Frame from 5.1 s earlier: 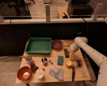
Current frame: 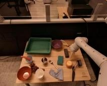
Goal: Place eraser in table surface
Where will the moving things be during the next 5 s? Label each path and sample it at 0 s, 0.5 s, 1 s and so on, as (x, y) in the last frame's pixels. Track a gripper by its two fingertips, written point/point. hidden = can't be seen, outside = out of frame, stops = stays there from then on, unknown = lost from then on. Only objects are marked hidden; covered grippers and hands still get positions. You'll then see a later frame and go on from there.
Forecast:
dark rectangular eraser: (67, 53) (67, 53) (67, 53) (67, 53) (67, 53) (67, 53) (67, 53) (66, 53) (66, 53) (65, 52) (67, 51)
robot's right gripper: (70, 57)/(67, 48) (70, 57)/(67, 48) (70, 57)/(67, 48) (70, 57)/(67, 48) (69, 57)/(65, 48) (70, 56)/(63, 49) (72, 55)/(63, 50) (71, 55)/(62, 50) (67, 54)/(63, 53) (65, 54)/(64, 53) (66, 52)/(66, 52)

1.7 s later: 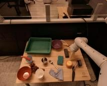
dark rectangular eraser: (67, 53) (67, 53) (67, 53) (67, 53) (66, 53) (65, 52) (66, 51) (67, 50) (68, 49) (69, 49) (69, 48)
robot's right gripper: (70, 57)/(67, 48) (69, 56)/(65, 48) (70, 56)/(63, 49) (72, 55)/(63, 50) (69, 55)/(62, 51) (66, 54)/(64, 53) (65, 53)/(65, 53) (67, 52)/(67, 51) (69, 51)/(69, 50) (70, 49)/(70, 49) (69, 49)/(69, 49)

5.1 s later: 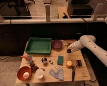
dark rectangular eraser: (69, 48) (69, 50) (68, 51) (68, 52) (68, 53) stops
robot's right gripper: (69, 50)/(69, 49) (68, 51)/(68, 51) (68, 53)/(67, 52) (68, 54)/(67, 53) (70, 56)/(64, 52) (71, 57)/(63, 51) (72, 56)/(64, 50) stops

